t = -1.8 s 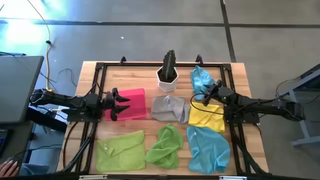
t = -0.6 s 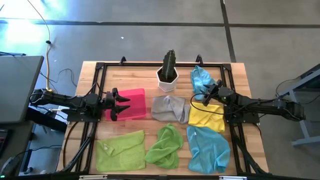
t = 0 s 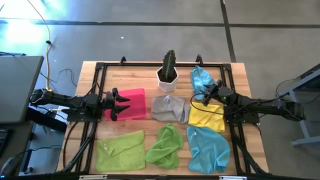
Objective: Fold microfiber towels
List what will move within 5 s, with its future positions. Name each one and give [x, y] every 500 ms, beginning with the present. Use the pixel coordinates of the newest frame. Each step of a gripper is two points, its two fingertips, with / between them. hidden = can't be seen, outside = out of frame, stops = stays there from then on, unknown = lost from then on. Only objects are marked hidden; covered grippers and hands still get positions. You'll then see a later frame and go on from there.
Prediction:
yellow-green towel with tag: [121, 152] [121, 152] [121, 152] [121, 152] [121, 152] [121, 152] [121, 152] [119, 151] [114, 150] [109, 148] [107, 147]
crumpled green towel: [166, 147] [166, 147] [166, 147] [166, 147] [166, 147] [166, 147] [166, 147] [160, 146] [145, 142] [130, 138] [126, 139]
robot's left gripper: [130, 101]/[130, 106] [130, 100]/[130, 105] [128, 93]/[129, 98] [129, 86]/[131, 91] [147, 91]/[149, 96] [162, 109]/[163, 115] [164, 141]/[163, 147] [165, 158]/[163, 164] [151, 154]/[150, 160] [120, 143]/[121, 149] [116, 141]/[118, 147]

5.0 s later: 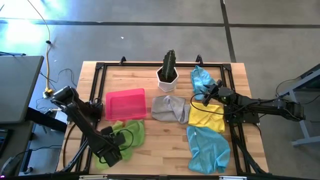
yellow towel: [207, 116] [207, 116] [207, 116] [207, 116] [207, 116] [207, 116] [207, 116] [207, 116] [212, 123] [215, 127] [215, 127]
large blue towel: [208, 150] [208, 150] [208, 150] [208, 150] [208, 150] [208, 150] [208, 150] [208, 150] [211, 155] [214, 158] [214, 158]
robot's left gripper: [116, 141]/[118, 147] [143, 141]/[144, 148] [154, 134]/[154, 140] [157, 126]/[158, 133] [158, 124]/[159, 130] [163, 120]/[164, 126] [164, 112]/[166, 118] [165, 112]/[166, 117] [164, 113]/[166, 119] [164, 113]/[165, 119] [155, 111]/[157, 117]
robot's right gripper: [200, 90]/[203, 85] [200, 90]/[203, 85] [200, 90]/[203, 85] [197, 90]/[200, 88] [196, 90]/[199, 88] [194, 92]/[195, 89] [195, 104]/[197, 102] [196, 120]/[199, 117] [207, 134]/[210, 131] [206, 133]/[208, 128] [187, 116]/[189, 111]

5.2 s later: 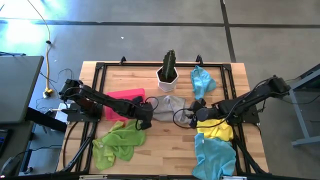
gray towel: [171, 109] [171, 109] [171, 109] [171, 109] [172, 109] [173, 109] [172, 112] [172, 115] [172, 116] [173, 118] [175, 120]
robot's left gripper: [147, 109]/[149, 115] [150, 110]/[152, 115] [145, 107]/[147, 112] [149, 109]/[151, 114] [153, 110]/[155, 115] [153, 110]/[155, 115] [159, 110]/[161, 116] [173, 115]/[174, 122] [177, 124]/[175, 130] [168, 126]/[166, 132] [163, 122]/[162, 128]
robot's right gripper: [184, 115]/[187, 110] [181, 109]/[184, 105] [182, 99]/[186, 97] [183, 99]/[187, 96] [182, 100]/[185, 98] [180, 103]/[180, 103] [178, 116]/[178, 116] [177, 120]/[177, 120] [178, 123]/[178, 123] [181, 124]/[181, 124] [184, 132]/[184, 132]

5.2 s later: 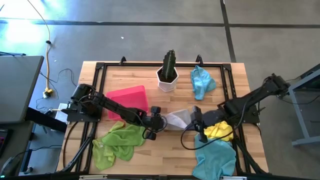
robot's left gripper: [163, 122]/[161, 127] [157, 127]/[156, 129] [158, 125]/[158, 125] [158, 123]/[158, 123] [162, 126]/[162, 126] [163, 129]/[161, 132] [175, 128]/[173, 133] [174, 128]/[172, 133] [162, 134]/[160, 138] [156, 129]/[154, 134] [156, 127]/[155, 131]
robot's right gripper: [186, 130]/[186, 130] [188, 127]/[188, 127] [189, 127]/[189, 127] [188, 122]/[188, 122] [187, 125]/[187, 125] [186, 129]/[186, 129] [184, 131]/[184, 131] [179, 124]/[179, 124] [180, 123]/[180, 123] [181, 123]/[181, 123] [183, 119]/[183, 119]

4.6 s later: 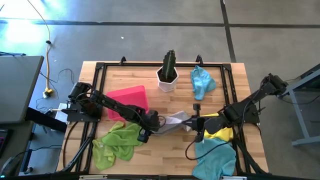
gray towel: [174, 123] [173, 123] [173, 122] [172, 115] [174, 102] [173, 103] [170, 118] [171, 110] [172, 97] [172, 89] [173, 89]
robot's left gripper: [155, 129]/[154, 133] [156, 125]/[155, 129] [154, 125]/[154, 125] [151, 109]/[151, 109] [154, 93]/[154, 93] [151, 104]/[151, 104] [149, 133]/[149, 133] [150, 105]/[150, 105] [151, 92]/[151, 92] [151, 81]/[151, 81] [151, 94]/[151, 94]
robot's right gripper: [182, 122]/[182, 122] [183, 119]/[183, 119] [184, 118]/[184, 118] [184, 108]/[184, 108] [189, 91]/[189, 91] [191, 105]/[191, 105] [190, 127]/[190, 127] [187, 103]/[187, 103] [190, 85]/[190, 85] [191, 77]/[191, 77] [189, 85]/[189, 85]

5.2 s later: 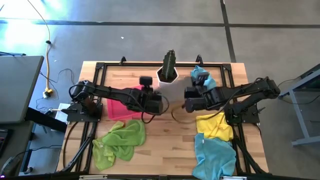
gray towel: [174, 90] [172, 101] [171, 106] [172, 100] [173, 93] [175, 114] [175, 90] [173, 123] [173, 128] [173, 125] [173, 123]
robot's left gripper: [151, 87]/[151, 87] [153, 85]/[153, 85] [152, 113]/[152, 113] [155, 90]/[155, 90] [154, 86]/[154, 86] [156, 108]/[156, 108] [156, 87]/[156, 87] [158, 137]/[158, 137] [155, 147]/[155, 147] [158, 139]/[158, 139] [161, 133]/[161, 133]
robot's right gripper: [192, 77]/[192, 77] [192, 77]/[192, 77] [189, 108]/[189, 108] [191, 87]/[191, 87] [192, 82]/[192, 82] [195, 104]/[195, 104] [196, 87]/[196, 87] [196, 130]/[196, 130] [194, 136]/[194, 136] [195, 125]/[195, 125] [193, 123]/[193, 123]

